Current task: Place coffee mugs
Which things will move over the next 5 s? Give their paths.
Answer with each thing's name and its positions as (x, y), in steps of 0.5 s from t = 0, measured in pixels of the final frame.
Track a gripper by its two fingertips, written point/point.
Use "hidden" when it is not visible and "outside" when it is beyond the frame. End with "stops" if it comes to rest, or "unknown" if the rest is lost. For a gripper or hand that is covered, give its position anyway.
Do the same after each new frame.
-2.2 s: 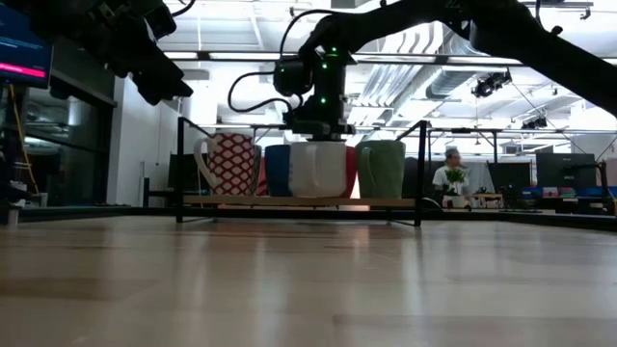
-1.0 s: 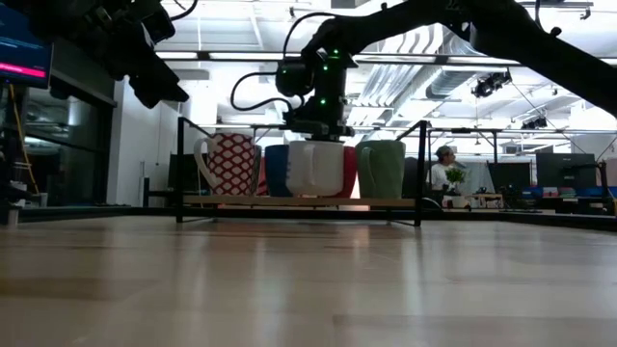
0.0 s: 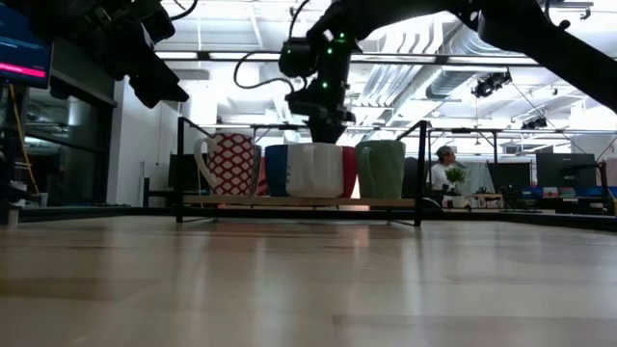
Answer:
white mug: (314, 171) (314, 171) (314, 171) (314, 171) (314, 171) (317, 171) (321, 171) (325, 171) (328, 171) stops
robot's right gripper: (318, 160)/(323, 159) (296, 139)/(301, 140) (280, 134)/(284, 135) (272, 137)/(274, 138) (266, 142)/(267, 142) (279, 150)/(281, 151) (286, 153)/(287, 153) (292, 154)/(293, 155) (296, 155)/(297, 156) (286, 154)/(287, 154) (258, 123)/(259, 124)

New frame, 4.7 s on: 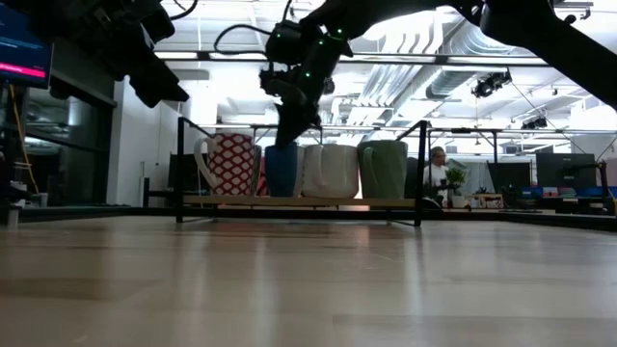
robot's left gripper: (187, 100)/(179, 86) (193, 93)/(183, 80) (200, 94)/(195, 81) (200, 94)/(195, 82) (219, 80)/(217, 70) (251, 88)/(253, 83) (248, 115)/(248, 111) (267, 125)/(267, 123) (278, 138)/(278, 137) (264, 147)/(263, 147) (257, 150)/(257, 149)
robot's right gripper: (278, 150)/(279, 150) (285, 80)/(286, 81) (423, 45)/(422, 47) (472, 131)/(471, 133) (429, 135)/(428, 136) (428, 135)/(427, 137) (436, 150)/(435, 152) (437, 152)/(436, 153) stops

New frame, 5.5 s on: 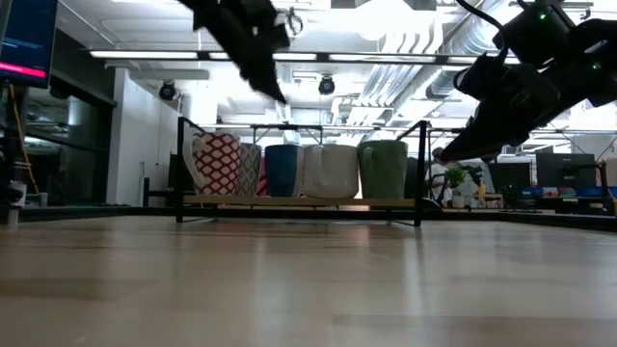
robot's left gripper: (284, 114)/(284, 113) outside (155, 52)/(146, 39) (141, 52)/(123, 34) (142, 39)/(119, 22) (115, 34)/(89, 11) outside outside outside outside outside
robot's right gripper: (442, 157)/(441, 158) (443, 156)/(442, 158) (434, 142)/(433, 144) (426, 114)/(424, 117) (424, 91)/(422, 95) (431, 120)/(430, 123) (437, 133)/(436, 136) (439, 134)/(437, 138) (443, 142)/(442, 145) (446, 147)/(445, 150) (449, 149)/(447, 152)

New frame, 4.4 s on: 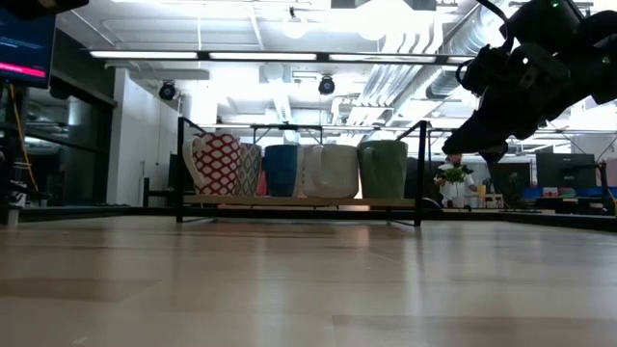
yellow mug with white handle: hidden hidden hidden hidden hidden hidden (31, 119) (198, 84) (237, 98) (257, 120) (269, 134)
robot's left gripper: outside outside outside outside outside outside (44, 147)/(42, 147) (232, 95)/(232, 95) (255, 122)/(255, 121) (273, 137)/(273, 137) (275, 150)/(275, 150)
robot's right gripper: (446, 147)/(445, 150) (448, 149)/(447, 152) (451, 151)/(450, 153) (455, 156)/(453, 159) (456, 159)/(455, 161) (458, 161)/(456, 163) (460, 164)/(459, 167) (460, 168)/(459, 171) (463, 169)/(462, 172) stops

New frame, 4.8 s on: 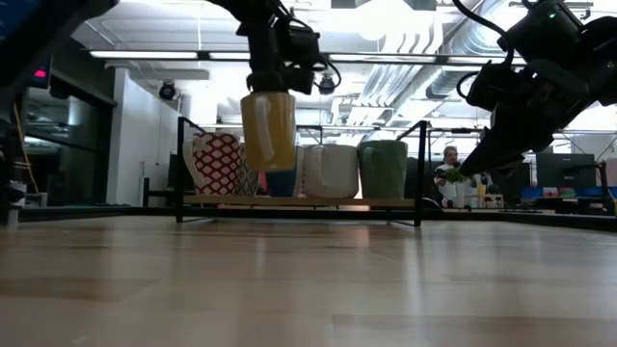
yellow mug with white handle: (268, 131) (269, 137) (271, 143) (272, 148) (269, 158) stops
robot's left gripper: (275, 141)/(275, 141) (275, 154)/(275, 154) (278, 155)/(278, 155) (276, 155)/(276, 155) (273, 163)/(273, 162) (272, 165)/(272, 164) (273, 162)/(272, 162) (278, 130)/(278, 129) (272, 86)/(272, 83) (210, 27)/(205, 19) (230, 142)/(229, 142)
robot's right gripper: (465, 170)/(463, 172) (467, 170)/(465, 173) (467, 170)/(465, 173) (467, 170)/(465, 173) (469, 172)/(467, 174) (473, 175)/(472, 178) (475, 176)/(473, 179) (476, 178)/(474, 180) (476, 184)/(474, 186) (489, 198)/(487, 200) (444, 146)/(442, 148)

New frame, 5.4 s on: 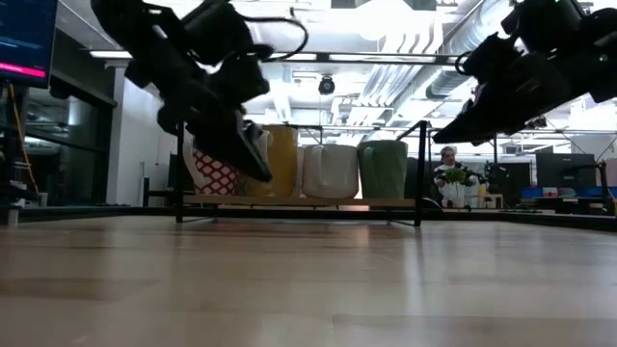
robot's left gripper: (264, 180)/(260, 179) (183, 154)/(172, 151) (130, 104)/(120, 99) (120, 104)/(109, 100) (146, 93)/(139, 89) (164, 104)/(160, 103) (165, 105)/(160, 103) (165, 105)/(160, 104) (164, 107)/(159, 106) (167, 95)/(164, 94) (162, 75)/(159, 73)
robot's right gripper: (436, 140)/(435, 141) (443, 105)/(440, 108) (452, 95)/(449, 97) (454, 107)/(451, 109) (464, 111)/(460, 113) (466, 120)/(463, 122) (473, 130)/(469, 131) (493, 108)/(489, 110) (484, 78)/(482, 80) (485, 87)/(482, 88) (485, 88)/(482, 90)

